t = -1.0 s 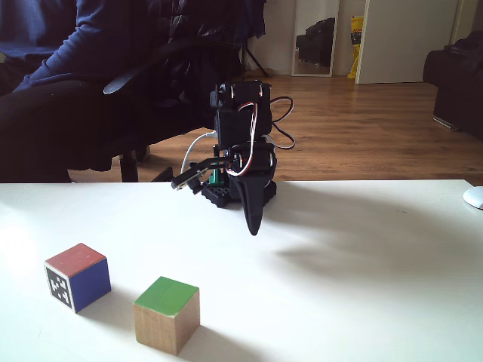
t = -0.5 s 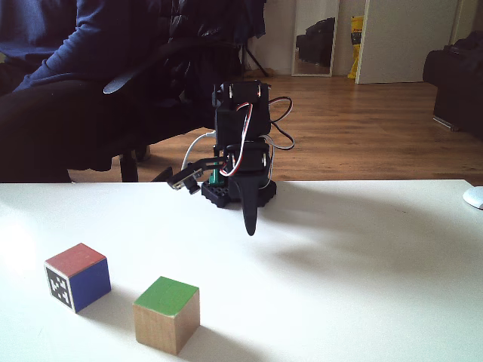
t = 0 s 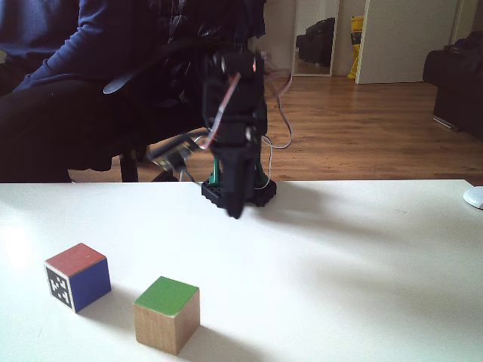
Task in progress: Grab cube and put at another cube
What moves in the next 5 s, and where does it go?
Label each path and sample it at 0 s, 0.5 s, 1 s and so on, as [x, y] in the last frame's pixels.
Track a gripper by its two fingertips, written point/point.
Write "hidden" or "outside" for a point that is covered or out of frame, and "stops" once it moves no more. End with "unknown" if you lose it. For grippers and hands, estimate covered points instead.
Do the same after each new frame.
wooden cube with green top: [167, 315] [167, 315] [167, 315] [167, 315] [167, 314] [169, 313] [160, 302] [114, 256] [78, 225] [72, 228] [72, 239]
gripper: [238, 222]/[234, 220] [213, 236]/[193, 243] [208, 243]/[172, 262] [186, 267]/[140, 295] [185, 291]/[140, 328] [190, 304]/[154, 340] [190, 303]/[165, 328] [138, 244]/[104, 254] [89, 225]/[51, 233] [95, 228]/[58, 238] [97, 229]/[51, 241]

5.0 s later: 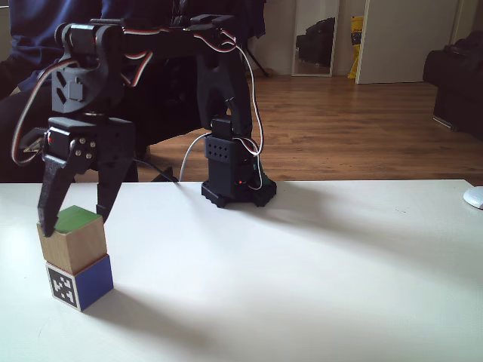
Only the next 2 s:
gripper: [97, 229]/[51, 241] [110, 220]/[58, 235] [180, 190]/[144, 196] [242, 227]/[234, 228] [259, 236]/[261, 234]

